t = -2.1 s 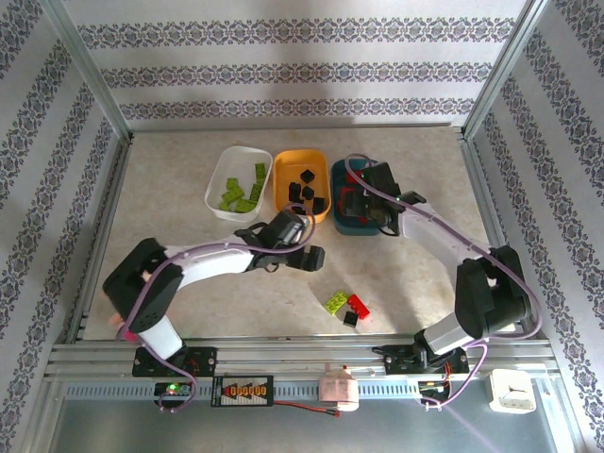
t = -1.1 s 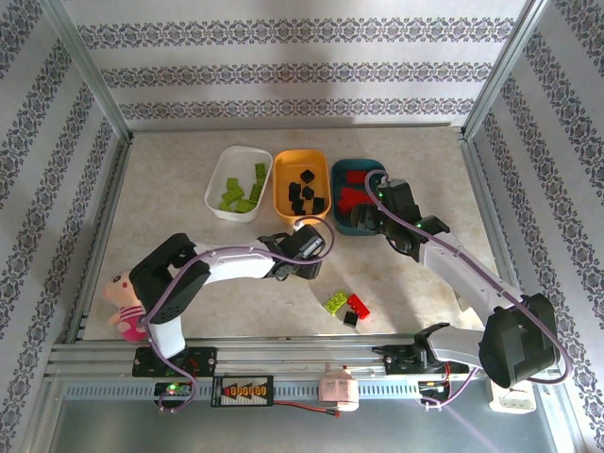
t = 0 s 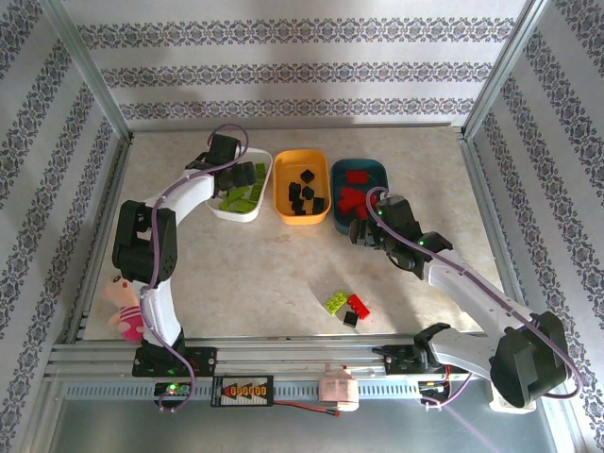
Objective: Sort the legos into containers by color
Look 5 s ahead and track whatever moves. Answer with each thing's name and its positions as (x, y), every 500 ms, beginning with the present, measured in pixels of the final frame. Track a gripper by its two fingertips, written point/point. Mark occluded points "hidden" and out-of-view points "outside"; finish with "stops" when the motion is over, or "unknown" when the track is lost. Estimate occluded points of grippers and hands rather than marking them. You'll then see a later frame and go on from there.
lime green lego brick: (336, 302) (336, 302) (336, 302) (336, 302) (336, 302) (338, 303) (323, 291) (279, 243) (228, 169) hidden hidden
robot's left gripper: (222, 182)/(248, 176) (224, 192)/(253, 185) (263, 257)/(290, 262) (303, 293)/(321, 306) (323, 301)/(336, 317) (326, 302)/(334, 314) (321, 300)/(327, 307) (261, 240)/(269, 243) (226, 182)/(234, 180) (224, 187)/(243, 181) (227, 208)/(253, 197)
robot's right gripper: (357, 228)/(382, 231) (357, 229)/(383, 231) (356, 240)/(382, 242) (355, 246)/(380, 248) (355, 247)/(381, 249) (356, 249)/(381, 250) (356, 249)/(381, 251) (356, 249)/(381, 251) (356, 249)/(382, 251) (357, 252)/(383, 254) (346, 276)/(371, 274)

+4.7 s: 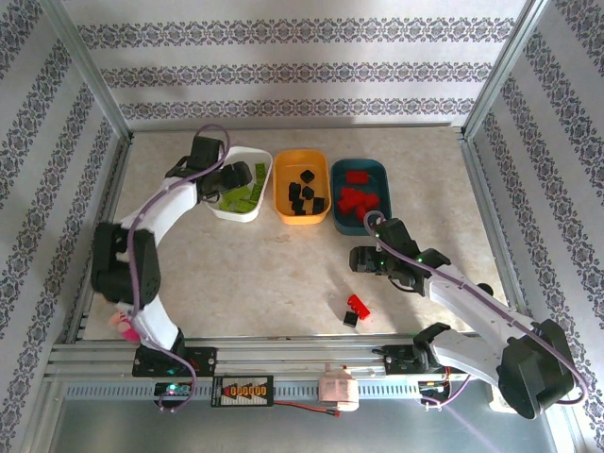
red lego brick: (359, 307) (359, 307) (359, 307) (358, 296) (368, 217) (372, 213) (370, 217) stops
robot's left gripper: (222, 186)/(245, 177) (228, 238)/(253, 227) (226, 251)/(250, 238) (226, 251)/(250, 238) (226, 249)/(249, 236) (225, 248)/(248, 236) (223, 248)/(246, 236) (222, 255)/(245, 243) (222, 256)/(246, 243) (220, 252)/(244, 240) (210, 246)/(235, 233)
robot's right gripper: (355, 258)/(381, 259) (343, 290)/(367, 286) (347, 301)/(361, 299) (350, 289)/(356, 288) (352, 191)/(358, 191) (356, 190)/(377, 190) (341, 231)/(367, 227) (335, 317)/(358, 306) (342, 320)/(354, 315) (315, 256)/(326, 253) (303, 198)/(320, 195)

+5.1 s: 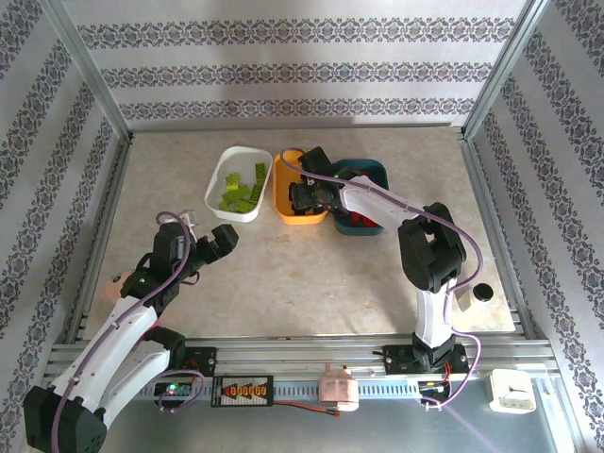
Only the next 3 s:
robot's left gripper: (207, 245)/(233, 232) (178, 223)/(210, 210) (161, 221)/(195, 214) (172, 220)/(204, 217) (173, 209)/(205, 208) (178, 209)/(209, 209) (178, 210)/(210, 210)
robot's right gripper: (300, 198)/(322, 194) (315, 195)/(349, 190) (351, 198)/(387, 198) (393, 188)/(430, 195) (410, 207)/(443, 214) (394, 203)/(426, 205) (394, 200)/(426, 202)

